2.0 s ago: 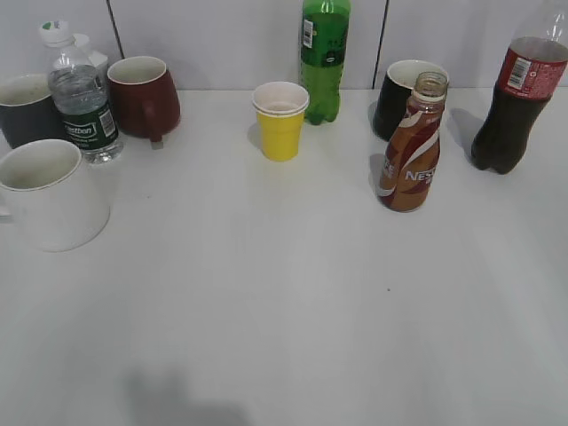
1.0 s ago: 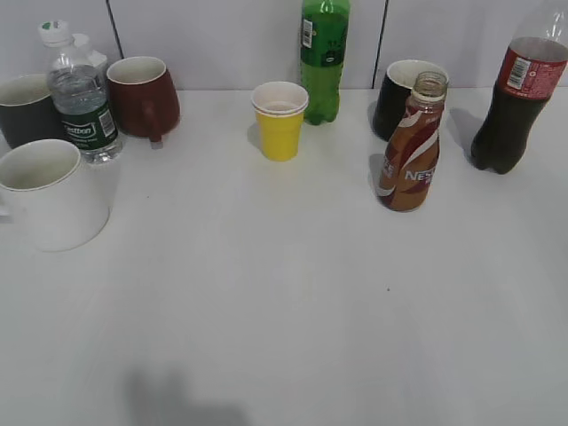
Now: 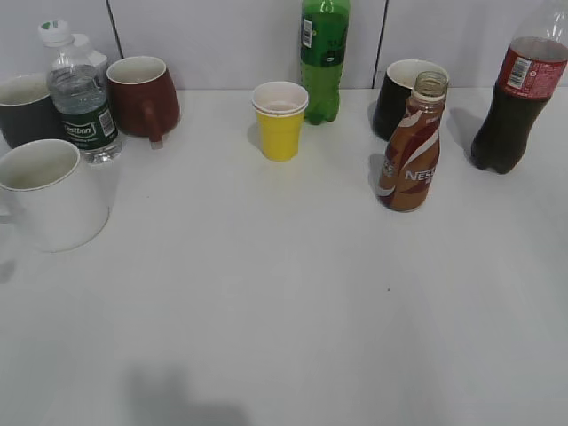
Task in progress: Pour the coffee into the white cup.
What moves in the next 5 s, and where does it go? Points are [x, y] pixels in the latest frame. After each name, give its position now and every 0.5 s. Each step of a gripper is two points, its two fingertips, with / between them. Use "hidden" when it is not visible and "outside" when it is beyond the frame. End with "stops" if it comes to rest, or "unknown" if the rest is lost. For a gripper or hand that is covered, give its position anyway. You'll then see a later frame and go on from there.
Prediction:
white mug: [51, 195] [51, 195] [51, 195] [51, 195] [51, 195] [52, 193] [56, 185] [68, 187] [81, 188] [122, 156] [156, 160]
robot's left gripper: outside outside outside outside outside outside/[9, 180] [5, 167]/[28, 170] [32, 158]/[38, 159] [51, 158]/[53, 158] [106, 114]/[108, 115] [177, 123]/[178, 125]

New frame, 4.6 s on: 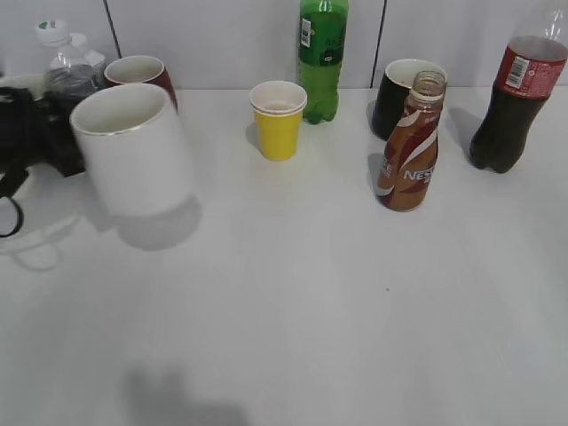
white mug: [130, 149] [162, 163] [169, 172] [169, 175] [169, 175] [169, 175] [169, 176] [169, 184] [170, 185] [225, 187] [312, 171]
brown Nescafe coffee bottle: [413, 146] [413, 146] [413, 146] [413, 146] [413, 145] [413, 144] [413, 144] [403, 144] [406, 140] [417, 72] [444, 35]
robot's left gripper: [132, 110]/[133, 111] [177, 123]/[178, 125] [179, 129]/[180, 130] [179, 130]/[180, 131] [179, 130]/[180, 132] [179, 130]/[180, 132] [179, 131]/[180, 132] [179, 139]/[180, 141] [180, 140]/[181, 142] [237, 137]/[238, 139] [316, 112]/[317, 114]
robot's right gripper: outside outside outside outside [506, 167]/[558, 152] [431, 204]/[476, 187] [402, 187]/[441, 168] [363, 174]/[396, 156] [367, 169]/[397, 155] [377, 113]/[412, 83] [412, 73]/[447, 19]

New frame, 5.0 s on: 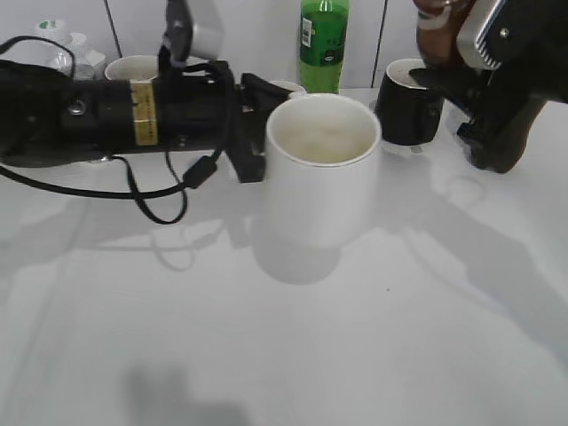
white mug: [319, 170] [358, 173] [361, 174] [363, 180] [363, 187] [363, 189] [361, 191] [361, 194] [361, 196] stops
brown Nescafe coffee bottle: [446, 32] [461, 34] [454, 39] [450, 43] stops
robot's left gripper: [323, 111]/[324, 113] [361, 112]/[362, 114] [360, 113]/[362, 116] [366, 112]/[367, 115] [368, 121]/[369, 124] [369, 125]/[370, 128] [369, 126]/[370, 129] [369, 130]/[370, 132] stops
robot's right gripper: [415, 70]/[449, 14] [424, 64]/outside [431, 65]/outside [433, 65]/outside [434, 65]/outside [434, 64]/outside stops

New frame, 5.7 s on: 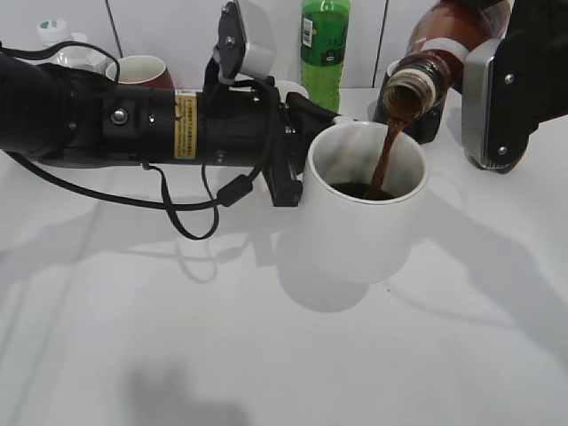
white mug: [359, 202] [358, 204] [358, 204] [357, 205] [357, 206] [317, 175] [246, 137] [175, 103] [111, 133] [76, 155] [82, 179]
brown Nescafe coffee bottle: [447, 47] [447, 47] [447, 47] [448, 44] [449, 39] [443, 16] [439, 12] [435, 9] stops
robot's left gripper: [369, 136]/[370, 138] [369, 138]/[370, 140] [369, 138]/[370, 140] [369, 139]/[370, 141] [369, 139]/[370, 142] [366, 114]/[367, 116] [296, 49]/[298, 51] [164, 54]/[166, 56] [83, 99]/[86, 100] [29, 121]/[32, 121] [40, 162]/[42, 162]
robot's right gripper: [430, 57]/outside [430, 56]/outside [430, 56]/outside [431, 55]/outside [431, 51]/outside [399, 50]/outside [389, 30]/outside stops

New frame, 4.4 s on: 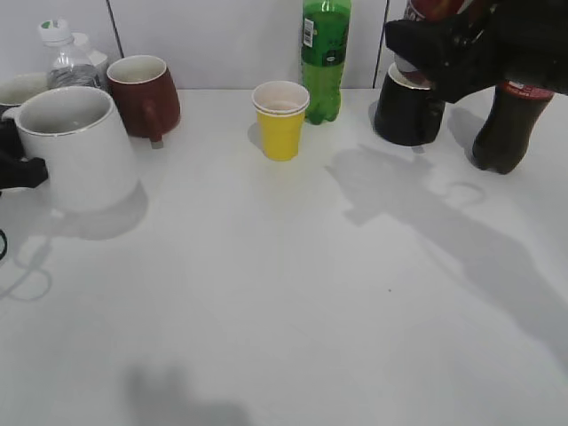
white mug: [75, 149] [81, 179] [86, 182] [90, 185] stops
brown Nescafe coffee bottle: [435, 8] [435, 8] [435, 8] [437, 4] [454, 21] [434, 81] [426, 106] [422, 124] [417, 140] stops
robot's left gripper: [30, 117]/[33, 118] [38, 155]/[41, 155] [43, 162]/[46, 163] [25, 178]/[47, 180] outside/[21, 173] [5, 126]/[29, 131] [16, 126]/[40, 133] [17, 127]/[40, 133] [20, 131]/[43, 135] [43, 156]/[64, 157] [36, 148]/[61, 149]
robot's right gripper: [390, 29]/outside [390, 29]/outside [390, 29]/outside [392, 23]/outside [414, 36]/[461, 22] [384, 118]/[424, 107] [379, 159]/[416, 150] [378, 165]/[415, 156] [386, 179]/[428, 168] [407, 185]/[452, 173] [451, 183]/[503, 170]

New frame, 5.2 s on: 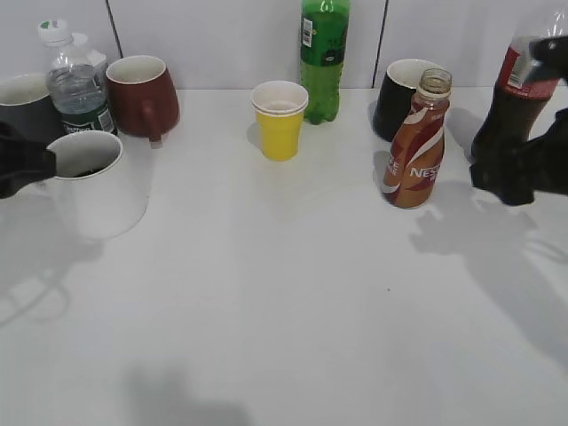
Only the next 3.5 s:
robot's left gripper: [26, 159]/[53, 158] outside outside stops
robot's right gripper: [473, 176]/[528, 165] [553, 151]/outside outside outside stops

